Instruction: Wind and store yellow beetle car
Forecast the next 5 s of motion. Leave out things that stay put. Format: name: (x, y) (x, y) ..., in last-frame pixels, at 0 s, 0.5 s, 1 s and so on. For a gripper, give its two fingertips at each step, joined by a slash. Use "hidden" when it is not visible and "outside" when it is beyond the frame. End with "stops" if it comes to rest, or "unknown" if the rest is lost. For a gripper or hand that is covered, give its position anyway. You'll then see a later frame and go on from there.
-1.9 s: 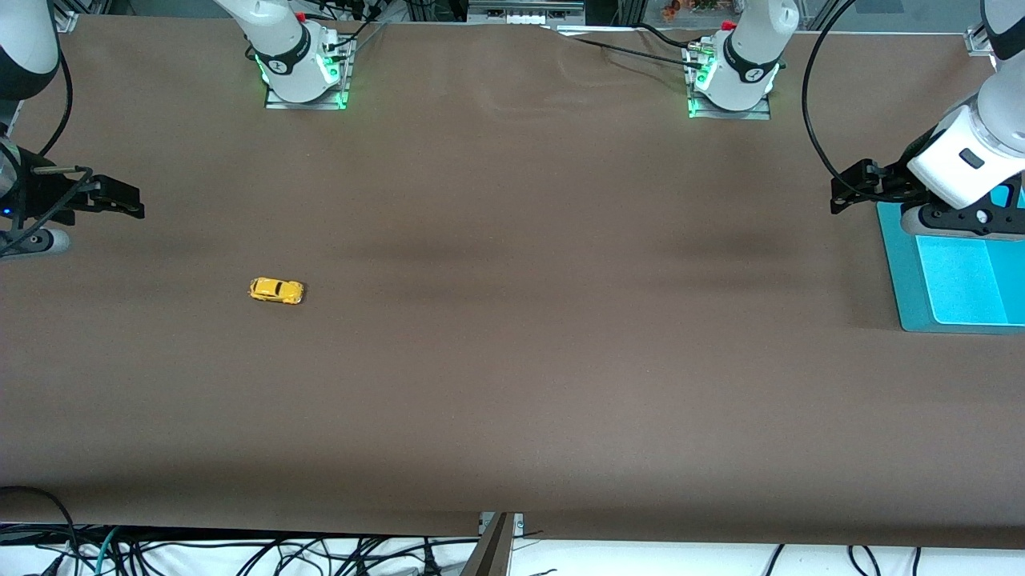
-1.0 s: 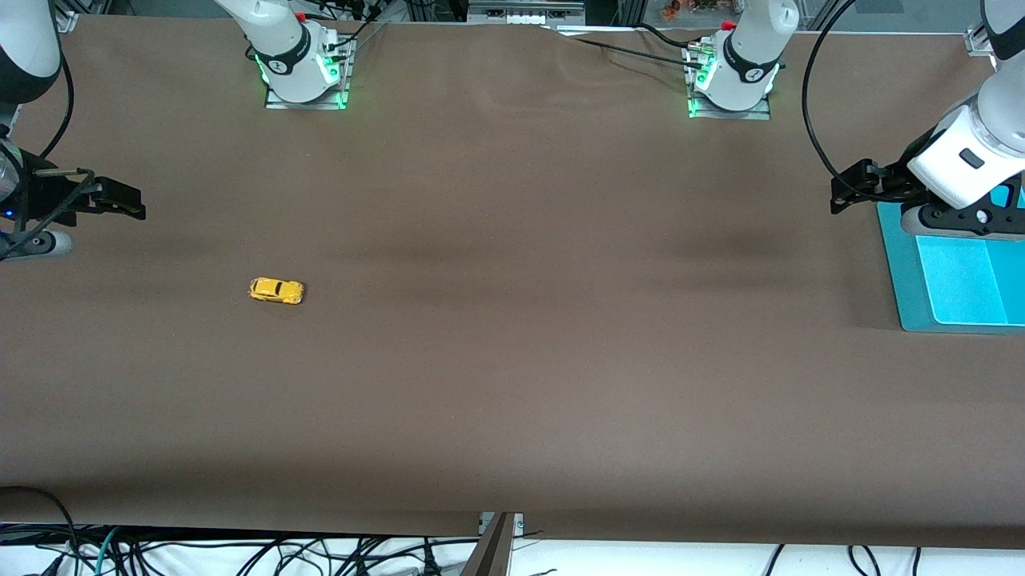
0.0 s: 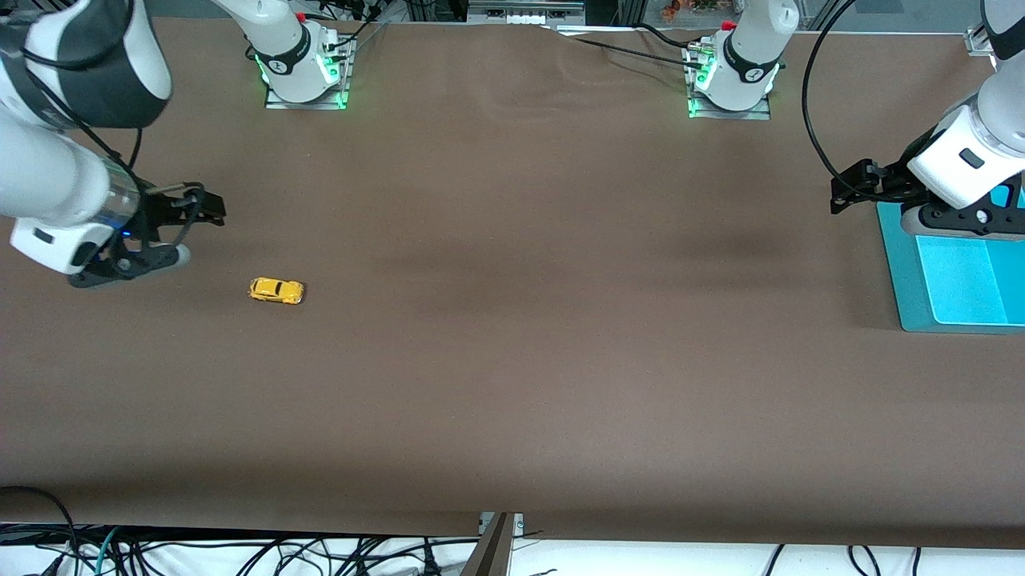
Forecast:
yellow beetle toy car: (277, 291) (277, 291) (277, 291) (277, 291) (277, 291) (277, 292) (274, 296) (269, 297) (238, 298) (219, 299) (280, 297)
robot's right gripper: (158, 234)/(217, 220) (209, 265)/(252, 234) (241, 300)/(266, 259) (251, 314)/(266, 272) (264, 313)/(276, 273) (263, 313)/(274, 274) (266, 304)/(271, 286) (265, 303)/(269, 287) (229, 304)/(233, 288) (209, 305)/(213, 289) (197, 325)/(207, 287)

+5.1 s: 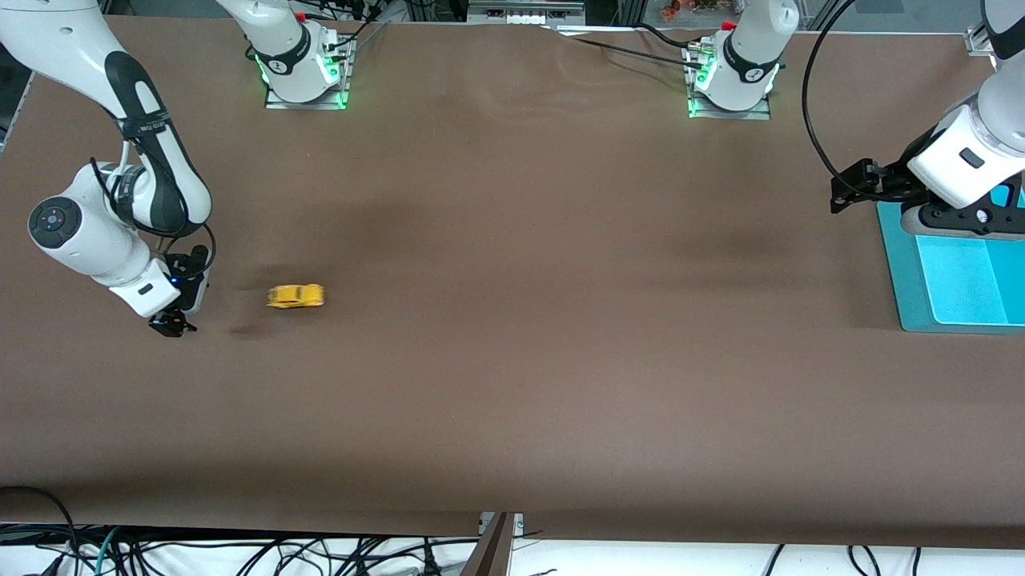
yellow beetle toy car: (296, 296) (453, 289) (582, 283) (611, 283) (641, 282) (663, 282) (663, 282) (663, 282) (665, 282) (696, 277) (807, 259)
robot's left gripper: (836, 206)/(899, 211) (835, 206)/(899, 211) (813, 201)/(875, 209) (807, 203)/(864, 225) (763, 233)/(798, 272) (697, 259)/(716, 301) (667, 255)/(678, 296) (664, 259)/(672, 299) (664, 267)/(669, 290) (685, 265)/(690, 285) (790, 252)/(801, 274)
robot's right gripper: (193, 328)/(203, 288) (193, 329)/(204, 289) (194, 333)/(206, 292) (179, 335)/(198, 292) (157, 318)/(191, 276) (159, 271)/(209, 245) (148, 249)/(204, 233) (141, 256)/(199, 242) (112, 273)/(174, 262) (103, 268)/(166, 258) (84, 264)/(147, 256)

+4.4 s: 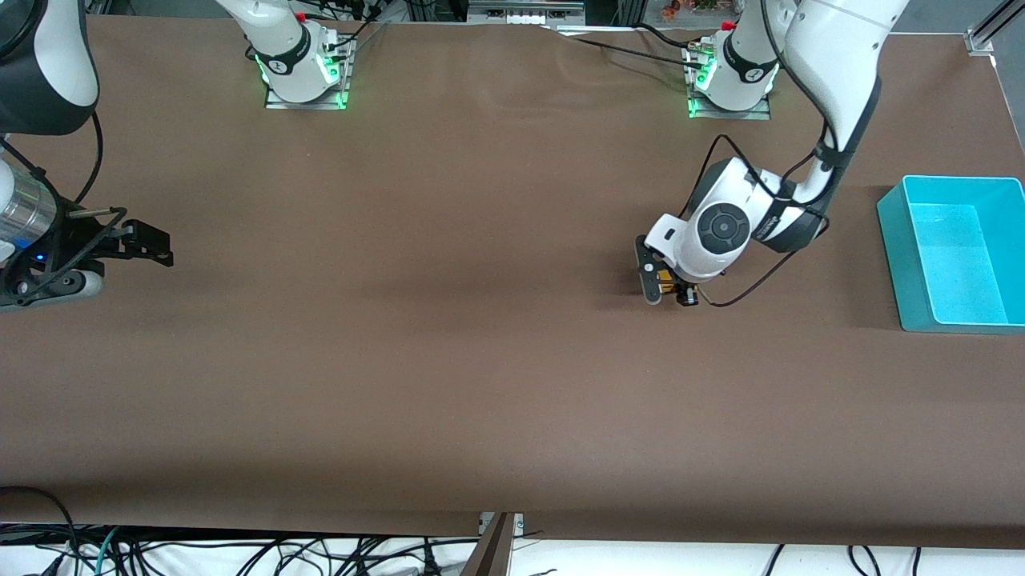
yellow beetle toy car: (669, 282) (780, 263) (891, 244) (964, 234) (957, 241) (951, 248) stops
robot's left gripper: (674, 269)/(678, 288) (749, 252)/(758, 273) (914, 237)/(926, 258) (973, 222)/(982, 242) (968, 238)/(972, 258) (956, 241)/(959, 260) (955, 238)/(960, 271) (1018, 221)/(1023, 267) outside (983, 234)/(1016, 285) (951, 219)/(1012, 257)
robot's right gripper: (105, 270)/(167, 260) (85, 264)/(148, 256) (80, 258)/(145, 253) (53, 248)/(120, 246) (59, 240)/(124, 239) (61, 239)/(126, 238) stops

